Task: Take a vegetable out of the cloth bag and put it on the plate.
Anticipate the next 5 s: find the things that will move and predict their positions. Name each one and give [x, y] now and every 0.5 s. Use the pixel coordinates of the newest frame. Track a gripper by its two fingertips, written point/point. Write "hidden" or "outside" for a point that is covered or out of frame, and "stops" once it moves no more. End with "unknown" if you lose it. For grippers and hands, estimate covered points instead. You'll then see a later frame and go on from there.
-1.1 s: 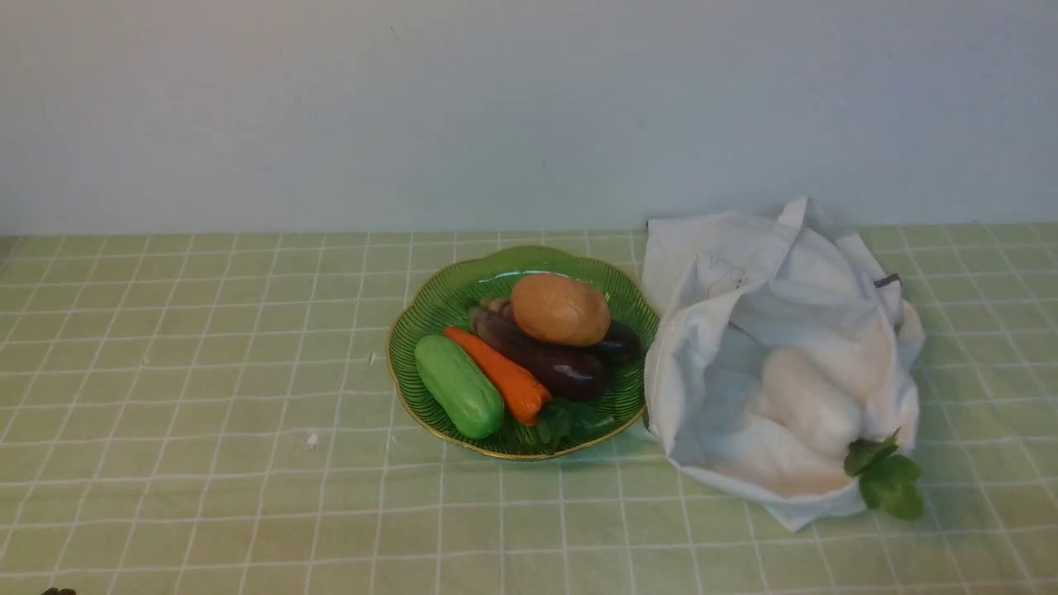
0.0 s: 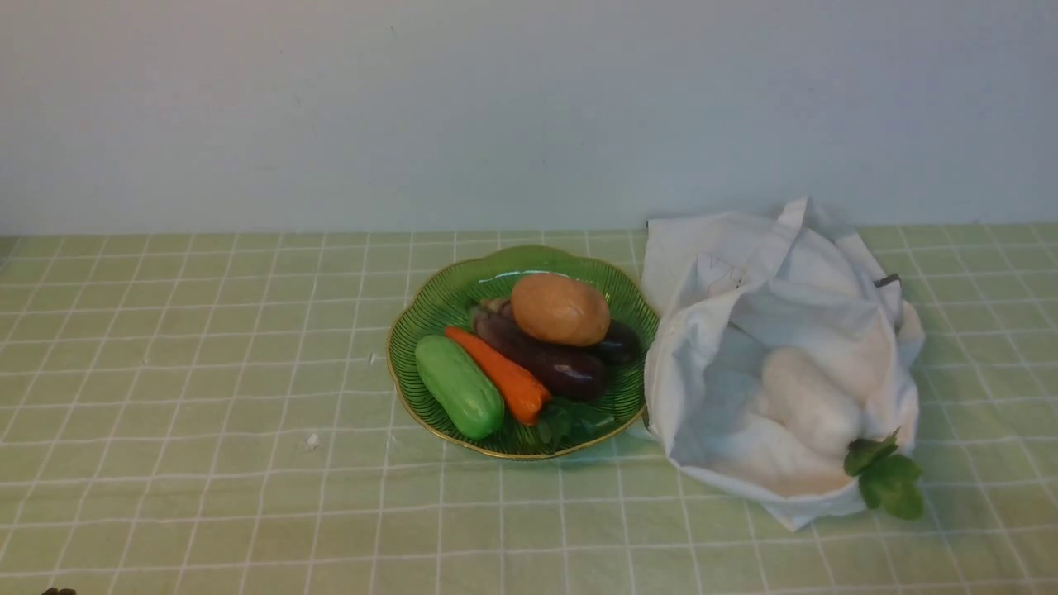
white radish with green leaves: [828, 420] [828, 420] [828, 420] [828, 420] [828, 420] [796, 409] [698, 376] [601, 343] [546, 335] [529, 350] [517, 360]
robot's right gripper: outside outside outside outside [820, 398]/[835, 397] [780, 386]/[838, 373] [824, 388]/[878, 371] [585, 286]/[631, 259] [500, 331]/[545, 302] [524, 275]/[574, 234] [868, 56]/[868, 56]

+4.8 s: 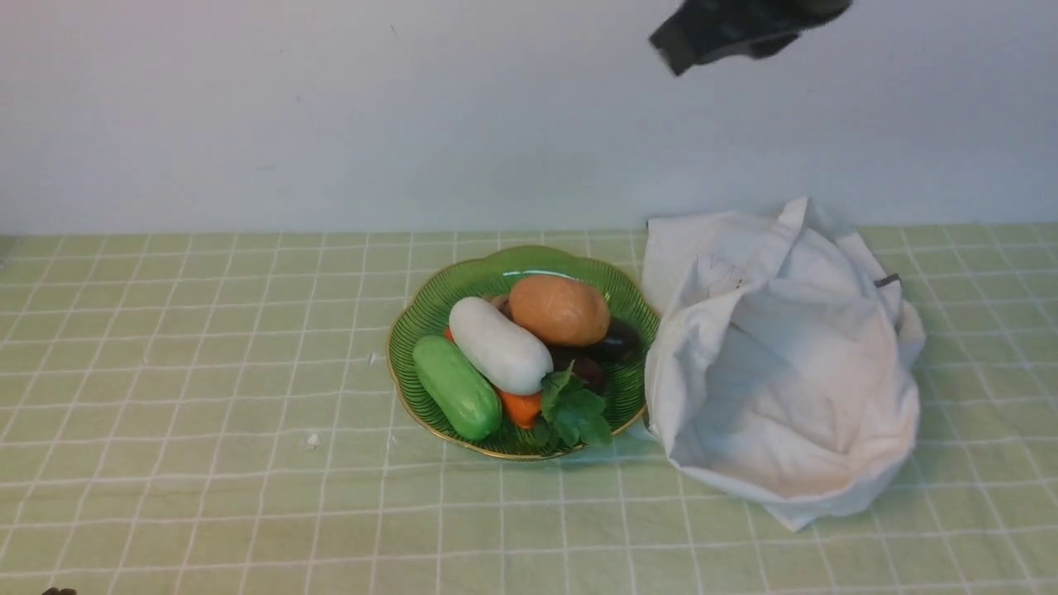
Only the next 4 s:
robot's right gripper: [701, 43]/[705, 39] [952, 335]/[952, 335] [925, 449]/[925, 449] [942, 483]/[942, 482] outside outside outside stops

